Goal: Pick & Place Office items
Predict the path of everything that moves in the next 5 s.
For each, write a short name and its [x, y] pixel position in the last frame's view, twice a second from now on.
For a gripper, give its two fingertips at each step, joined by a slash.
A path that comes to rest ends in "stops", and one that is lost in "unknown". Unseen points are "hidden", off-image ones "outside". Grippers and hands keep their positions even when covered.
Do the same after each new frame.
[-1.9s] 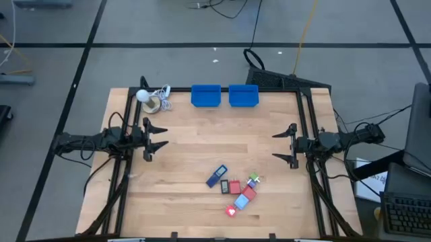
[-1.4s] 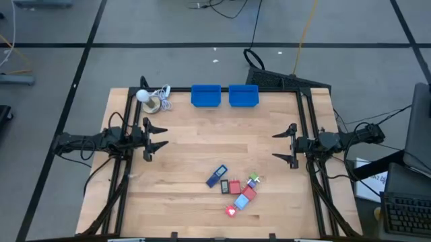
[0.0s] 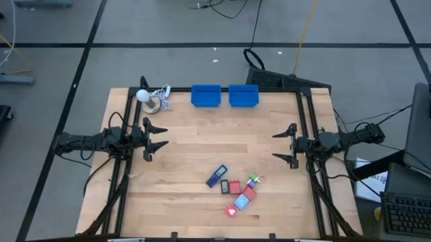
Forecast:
robot's right gripper: [275, 151]/[275, 135] [275, 151]/[275, 135] [275, 151]/[275, 135] [275, 151]/[275, 135] [281, 147]/[277, 133] [277, 144]/[274, 133] [267, 143]/[267, 137] [262, 148]/[263, 142] [259, 167]/[256, 155] [248, 177]/[247, 163] [251, 174]/[256, 160]

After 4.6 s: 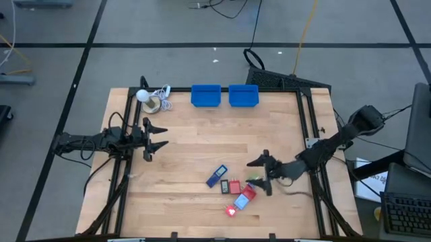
green plug adapter: [255, 177] [255, 177] [255, 177] hidden hidden hidden hidden hidden hidden [254, 165] [251, 155]
robot's right gripper: [245, 180]/[246, 165] [251, 176]/[256, 162] [254, 178]/[258, 165] [255, 179]/[257, 165] [254, 182]/[255, 168] [255, 179]/[256, 169] [253, 177]/[253, 171] [253, 177]/[253, 172] [253, 176]/[253, 170] [250, 168]/[250, 162] [248, 156]/[248, 150]

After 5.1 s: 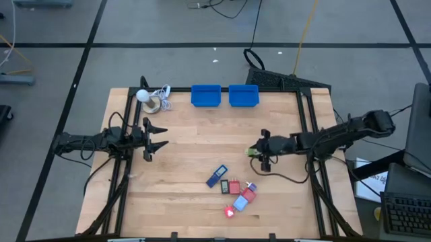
green plug adapter: [251, 152] [248, 147] [245, 143] [242, 132] [240, 114] [240, 99] [243, 91] [246, 90] [250, 92] [250, 92] [245, 93]
robot's right gripper: [248, 153]/[248, 147] [247, 147]/[246, 141] [243, 144]/[242, 138] [238, 135]/[239, 129] [235, 117]/[237, 112] [238, 95]/[241, 91] [239, 90]/[242, 86] [249, 90]/[252, 87] stops

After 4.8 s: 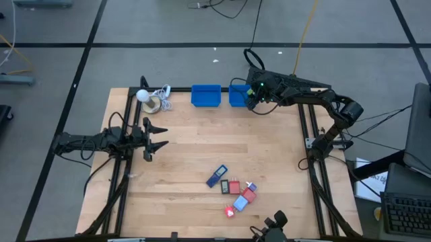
green plug adapter: [250, 92] [237, 95] stops
robot's right gripper: [248, 93]/[252, 90] [247, 93]/[251, 89] [236, 97]/[240, 92] [224, 116]/[227, 110] [219, 140]/[220, 133] [220, 169]/[219, 162] [227, 194]/[226, 186] [225, 218]/[221, 209] [223, 238]/[218, 224] [242, 187]/[246, 178] [253, 184]/[258, 176]

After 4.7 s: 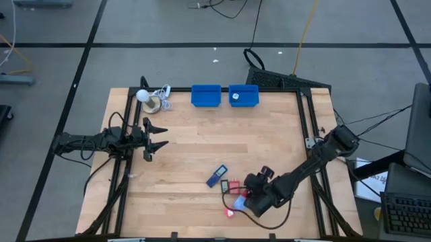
purple plug adapter: hidden hidden hidden hidden hidden hidden hidden hidden hidden [250, 139] [247, 124]
robot's right gripper: [247, 187]/[251, 178] [253, 183]/[259, 175] [251, 185]/[254, 178] [251, 185]/[253, 179] [251, 185]/[252, 179] [250, 184]/[252, 179] [250, 184]/[252, 178] [250, 178]/[252, 172] [248, 154]/[251, 149] [247, 139]/[249, 135] [245, 123]/[247, 118]

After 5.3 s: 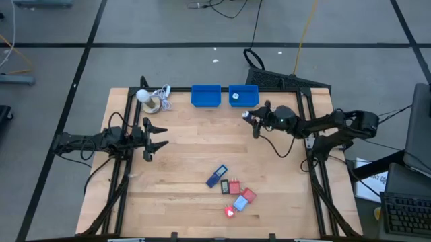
purple plug adapter: [246, 115] [243, 103] [240, 92] [238, 83] [237, 86] [236, 88] [236, 88] hidden hidden [238, 95] [238, 95]
robot's right gripper: [243, 114]/[245, 109] [240, 97]/[243, 94] [242, 80]/[246, 76] [235, 83]/[238, 79] [233, 87]/[236, 83] [233, 87]/[236, 83] [233, 87]/[236, 84] [232, 88]/[236, 83] [231, 89]/[236, 82] [223, 120]/[223, 111] [240, 198]/[232, 183]

